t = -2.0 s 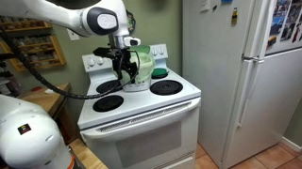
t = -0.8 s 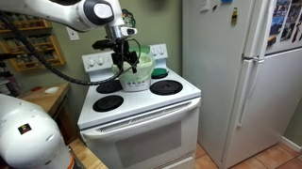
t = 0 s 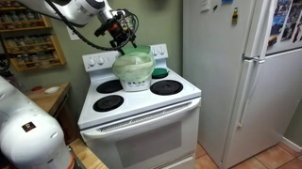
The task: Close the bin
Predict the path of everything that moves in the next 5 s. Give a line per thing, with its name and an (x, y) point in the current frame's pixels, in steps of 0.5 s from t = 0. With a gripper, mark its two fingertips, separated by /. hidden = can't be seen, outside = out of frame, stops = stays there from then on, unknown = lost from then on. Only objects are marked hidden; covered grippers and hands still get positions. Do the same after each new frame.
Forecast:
gripper: (136, 48)/(125, 55) (136, 47)/(125, 54) (125, 46)/(114, 54) (114, 46)/(105, 55) (114, 45)/(106, 54) (115, 43)/(109, 52) (116, 43)/(109, 52) (118, 48)/(111, 55) (121, 50)/(115, 57) (123, 50)/(117, 57) (123, 52)/(120, 56)

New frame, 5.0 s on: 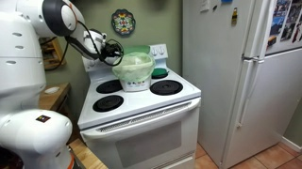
green bin lid: (135, 51) (137, 51) (138, 49) (139, 48) (140, 48) (140, 47) (139, 45) (140, 41) stops
gripper: (123, 52)/(120, 56) (123, 53)/(122, 54) (124, 51)/(123, 52) (125, 51)/(124, 52) (125, 51)/(124, 51) (125, 48)/(124, 49) stops

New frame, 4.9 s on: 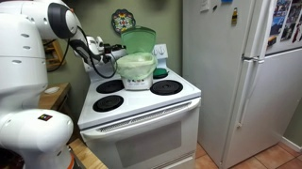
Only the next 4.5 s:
green bin lid: (138, 40) (137, 40) (135, 40) (134, 44) (133, 48) (132, 51) (132, 52) (132, 54) (133, 58) (134, 61)
gripper: (125, 46)/(125, 47) (124, 46)/(123, 46) (123, 47)/(122, 46) (122, 48)/(121, 47) (120, 49)/(120, 48) (122, 53)/(120, 51) (119, 53)/(114, 49) (115, 55)/(111, 51) (111, 53)/(109, 51) (110, 44)/(111, 42)

